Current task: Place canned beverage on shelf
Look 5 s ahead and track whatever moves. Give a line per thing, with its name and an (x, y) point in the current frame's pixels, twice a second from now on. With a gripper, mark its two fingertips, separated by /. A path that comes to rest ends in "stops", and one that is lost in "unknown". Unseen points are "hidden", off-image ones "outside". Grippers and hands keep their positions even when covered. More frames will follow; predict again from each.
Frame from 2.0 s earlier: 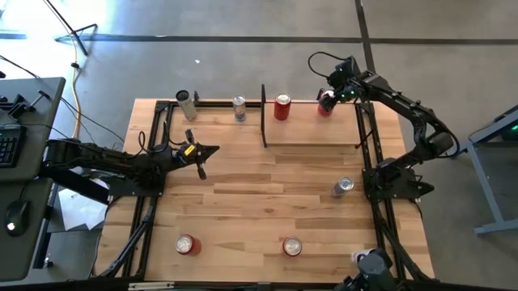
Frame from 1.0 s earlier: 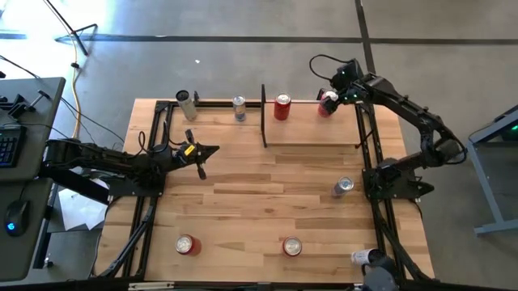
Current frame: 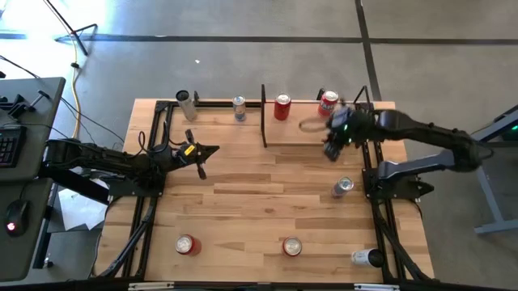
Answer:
slim silver and blue can: (342, 187) (342, 187) (342, 187) (341, 186) (328, 169) (312, 138) (305, 110) (303, 102) stops
robot's right gripper: (323, 142)/(326, 137) (342, 175)/(345, 172) (341, 186)/(355, 178) (337, 189)/(350, 181) (324, 172)/(332, 165) (305, 126)/(311, 117) (302, 102)/(307, 93) (303, 101)/(307, 93) (303, 102)/(307, 94) (302, 105)/(306, 97) (302, 105)/(309, 94)

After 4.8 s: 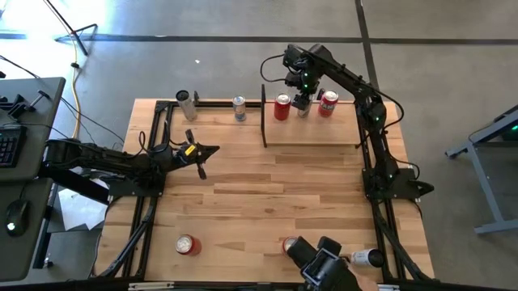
robot's right gripper: (302, 105)/(307, 96) (302, 105)/(309, 94) (304, 100)/(312, 89) (294, 104)/(298, 96) (270, 131)/(270, 131) (279, 164)/(279, 164) (317, 192)/(317, 192) (344, 225)/(344, 225) (364, 250)/(364, 250) (366, 261)/(380, 259) (363, 261)/(381, 259)

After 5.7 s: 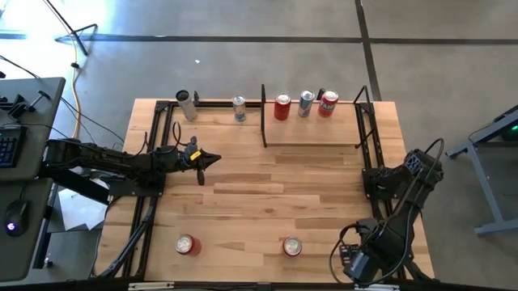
tall white can with black lid: hidden (367, 258) (367, 258) (365, 255) (358, 246) (351, 237) (347, 231) (343, 225) (340, 220) stops
robot's right gripper: (365, 261)/(385, 259) (372, 268)/(392, 264) (370, 268)/(389, 264) (371, 261)/(390, 257) (362, 254)/(375, 251) (355, 244)/(355, 244) (336, 231)/(340, 228) (338, 238)/(339, 238) (339, 246)/(351, 238) stops

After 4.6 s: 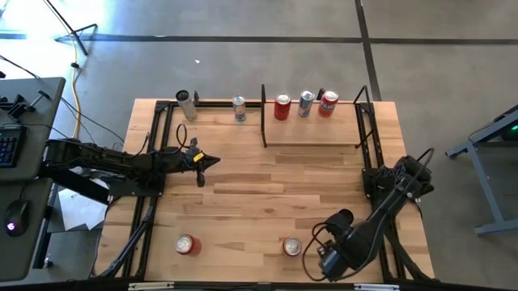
tall white can with black lid: (340, 219) (340, 219) (340, 219) (340, 219) (340, 216) (341, 213) (341, 210) (338, 196) (327, 160) (335, 130) (350, 112)
robot's right gripper: (338, 247)/(354, 238) (340, 249)/(356, 241) (350, 251)/(365, 243) (342, 230)/(357, 222) (333, 222)/(347, 213) (329, 217)/(342, 206) (327, 215)/(339, 204) (325, 212)/(335, 202) (317, 178)/(329, 171) (334, 125)/(347, 121) (353, 108)/(366, 105)

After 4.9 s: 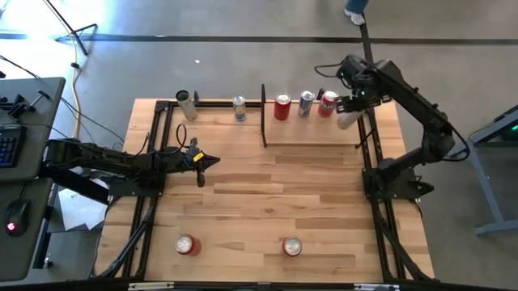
tall white can with black lid: (350, 114) (349, 104) stops
robot's left gripper: (221, 160)/(221, 160) (221, 159)/(221, 159) (221, 160)/(221, 160) (221, 160)/(221, 160) (221, 159)/(221, 159) (221, 159)/(221, 159) (221, 159)/(221, 159) (221, 159)/(221, 159) (222, 160)/(222, 160) (222, 148)/(222, 148) (229, 159)/(229, 159)
robot's right gripper: (350, 109)/(364, 106) (348, 97)/(361, 94) (350, 94)/(362, 91) (348, 94)/(361, 92) (346, 96)/(361, 94) (346, 97)/(362, 95) (346, 92)/(362, 91) (340, 88)/(354, 83) (298, 109)/(298, 109) (284, 151)/(284, 151) (285, 172)/(285, 172)

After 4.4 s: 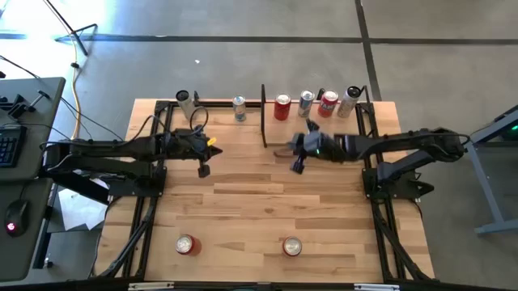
robot's left gripper: (222, 151)/(222, 151) (227, 157)/(227, 157) (215, 142)/(215, 142) (196, 117)/(197, 118) (182, 98)/(189, 109) (173, 94)/(183, 103) (174, 92)/(185, 100) (174, 93)/(185, 101) (174, 92)/(185, 101) (172, 89)/(183, 97) (177, 92)/(187, 101)
robot's right gripper: (285, 144)/(286, 144) (285, 170)/(285, 170) (284, 173)/(284, 173) (282, 172)/(282, 172) (281, 174)/(281, 174) stops

